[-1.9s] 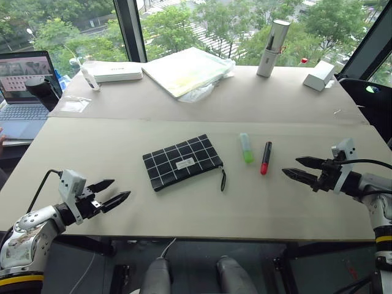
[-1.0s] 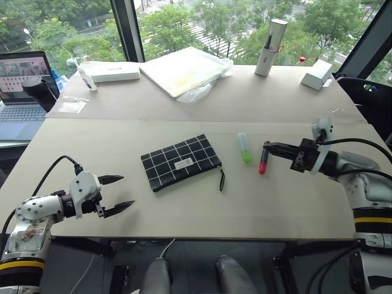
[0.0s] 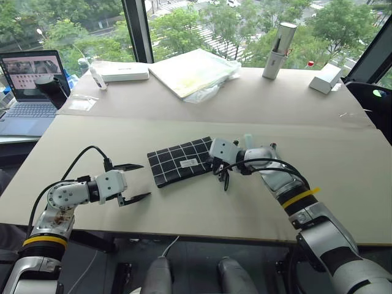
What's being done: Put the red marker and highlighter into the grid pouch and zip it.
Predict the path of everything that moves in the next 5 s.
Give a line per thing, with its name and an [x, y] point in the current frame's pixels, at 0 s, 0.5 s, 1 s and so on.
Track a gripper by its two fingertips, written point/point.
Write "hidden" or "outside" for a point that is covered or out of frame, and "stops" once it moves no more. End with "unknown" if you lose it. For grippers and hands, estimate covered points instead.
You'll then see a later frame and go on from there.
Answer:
black grid pouch: [186, 161] [184, 162] [181, 161] [179, 161] [178, 160] [179, 158] [180, 156] [184, 155] [183, 155] [181, 154] [187, 154]
left gripper: [144, 167]/[151, 193] [161, 157]/[166, 183] [172, 165]/[174, 178] [173, 173]/[174, 177] [171, 173]/[173, 175] [171, 169]/[173, 172] [171, 165]/[173, 168] [175, 162]/[177, 165] [177, 160]/[179, 164] [178, 159]/[180, 162] [181, 160]/[183, 163]
right gripper: [203, 161]/[206, 169] [204, 164]/[207, 171] [202, 165]/[205, 170] [207, 151]/[203, 159] [234, 139]/[225, 148] [230, 148]/[220, 157] [226, 157]/[216, 166] [220, 161]/[218, 164] [203, 162]/[201, 165] [194, 158]/[193, 160] [205, 159]/[203, 162]

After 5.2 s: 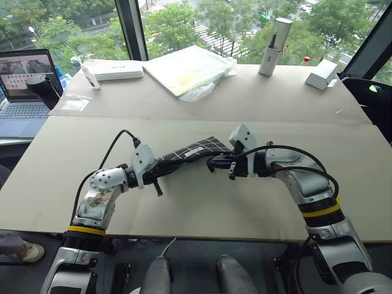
red and black marker: [266, 158] [266, 158] [266, 158] [266, 158] [267, 158] [268, 158] [268, 158] [268, 158] [268, 158] [268, 158] [266, 150]
left gripper: [182, 160]/[184, 164] [183, 163]/[185, 166] [184, 165]/[185, 168] [182, 164]/[184, 167] [182, 163]/[184, 166] [183, 161]/[185, 164] [183, 160]/[185, 163] [182, 159]/[184, 162] [180, 159]/[182, 162] [178, 159]/[179, 162] [173, 157]/[174, 160]
right gripper: [209, 160]/[207, 162] [203, 149]/[202, 152] [197, 160]/[196, 162] [196, 161]/[195, 164] [192, 165]/[191, 168] [181, 169]/[180, 172] [178, 165]/[176, 170] [221, 142]/[214, 152] [279, 139]/[266, 143] [274, 151]/[261, 153] [269, 146]/[261, 148]

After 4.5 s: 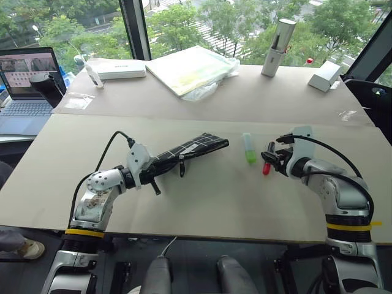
red and black marker: [268, 158] [266, 150] [261, 142] [244, 141] [235, 147] hidden hidden hidden hidden hidden hidden
left gripper: [178, 159]/[179, 162] [173, 157]/[174, 160] [169, 156]/[170, 159] [170, 157]/[172, 160] [174, 158]/[175, 161] [175, 158]/[176, 161] stops
right gripper: [274, 151]/[261, 153] [269, 146]/[261, 148] [261, 140]/[257, 144] [241, 138]/[238, 145] [231, 144]/[229, 151] [216, 147]/[215, 154] [190, 157]/[190, 163] [188, 148]/[187, 159] [248, 99]/[240, 108] [250, 135]/[239, 140] [249, 143]/[237, 148]

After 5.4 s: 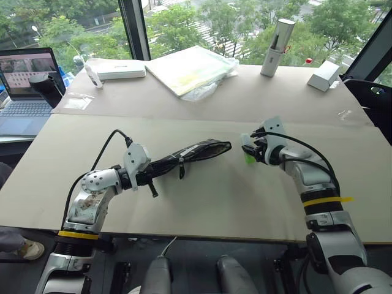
green highlighter: [247, 148] [248, 148] [251, 140] [267, 113] [246, 143] [233, 150] [241, 148] [214, 160] hidden hidden hidden
right gripper: [254, 142]/[242, 147] [252, 147]/[239, 151] [254, 139]/[247, 142] [268, 112]/[262, 117] [246, 139]/[243, 148] [235, 145]/[233, 154] [243, 143]/[241, 151] [216, 154]/[216, 164] [226, 140]/[223, 153] [237, 125]/[231, 143] [230, 171]/[224, 187]

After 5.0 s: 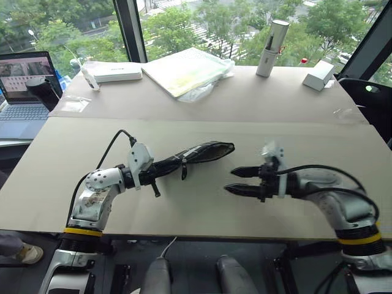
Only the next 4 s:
black grid pouch: [192, 156] [192, 156] [192, 156] [193, 156] [198, 156] [199, 157] [221, 170] [219, 175] [217, 175]
left gripper: [180, 160]/[181, 164] [181, 159]/[182, 162] [181, 158]/[183, 161] [182, 159]/[183, 162] [186, 163]/[187, 166] [187, 163]/[188, 166] [201, 164]/[201, 168] [202, 172]/[204, 189] [187, 159]/[197, 179]
right gripper: [230, 171]/[224, 187] [198, 167]/[188, 176] [186, 165]/[184, 168] [196, 163]/[195, 166] [251, 152]/[250, 154] [257, 159]/[249, 165] [291, 164]/[285, 176] [287, 176]/[281, 186] [291, 169]/[283, 179]

